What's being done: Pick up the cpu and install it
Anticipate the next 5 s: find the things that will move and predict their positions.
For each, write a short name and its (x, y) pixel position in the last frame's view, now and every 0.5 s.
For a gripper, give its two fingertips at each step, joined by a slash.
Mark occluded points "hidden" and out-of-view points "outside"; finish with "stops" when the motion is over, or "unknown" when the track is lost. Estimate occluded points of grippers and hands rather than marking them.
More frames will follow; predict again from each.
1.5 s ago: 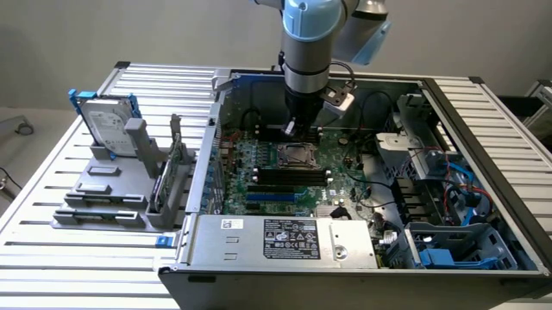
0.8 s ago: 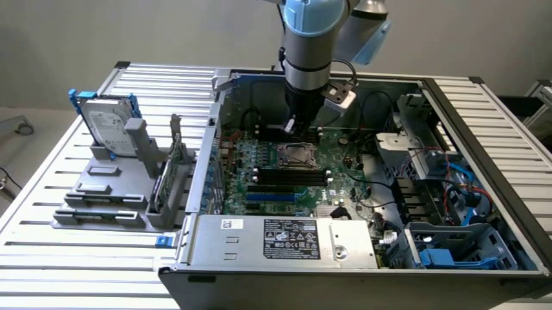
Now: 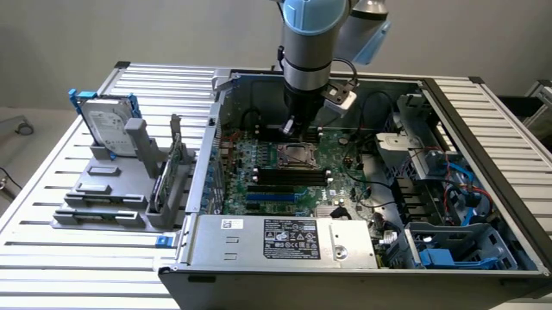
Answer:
gripper: (300, 139)/(300, 139) (298, 141)/(299, 140) (298, 142)/(298, 142) (298, 142)/(298, 142) (297, 144)/(297, 144) (296, 146)/(297, 146) (295, 148)/(295, 148) (293, 151)/(293, 150) (290, 153)/(290, 153) (287, 154)/(287, 153) (284, 154)/(285, 154)

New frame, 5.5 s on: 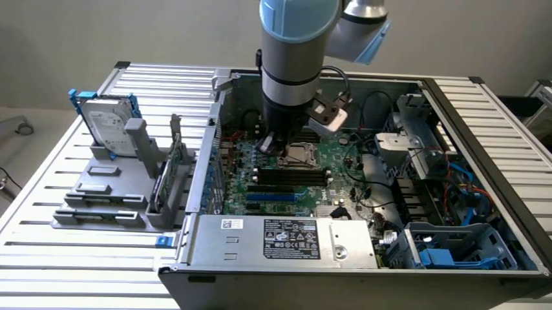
gripper: (283, 154)/(283, 154) (282, 155)/(282, 155) (281, 156)/(281, 156) (279, 157)/(279, 157) (278, 158)/(278, 158) (278, 158)/(278, 158) (277, 158)/(277, 158) stops

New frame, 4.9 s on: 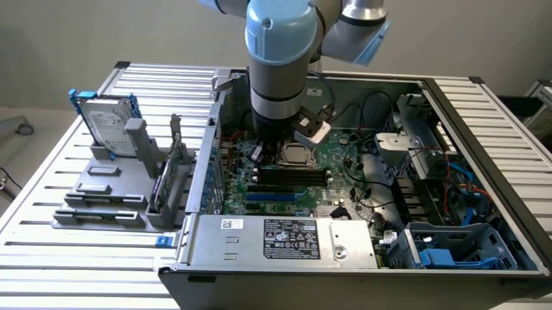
gripper: (274, 161)/(275, 161) (274, 162)/(275, 162) (274, 163)/(275, 162) (274, 163)/(275, 163) (275, 163)/(275, 163) (274, 164)/(275, 164) (274, 164)/(275, 164) (274, 163)/(275, 163) (275, 162)/(275, 162) (275, 157)/(275, 157) (275, 149)/(275, 149)

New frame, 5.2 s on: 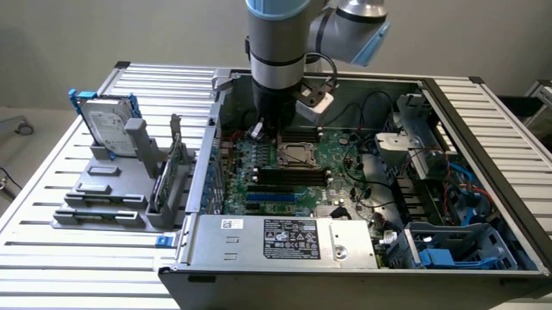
gripper: (276, 146)/(276, 146) (277, 143)/(277, 142) (279, 145)/(279, 145) (281, 148)/(281, 148) (282, 150)/(282, 150) (282, 153)/(282, 153) (282, 156)/(282, 156) (281, 158)/(282, 158) (281, 159)/(281, 159) stops

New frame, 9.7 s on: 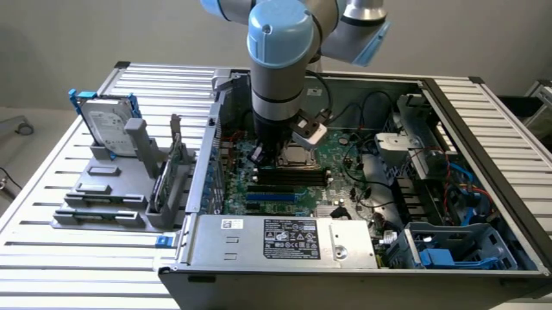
gripper: (274, 164)/(274, 164) (274, 163)/(274, 163) (274, 159)/(274, 159) (274, 152)/(274, 151) (273, 146)/(273, 146) (272, 144)/(272, 144) (271, 143)/(271, 143) (270, 141)/(270, 141) stops

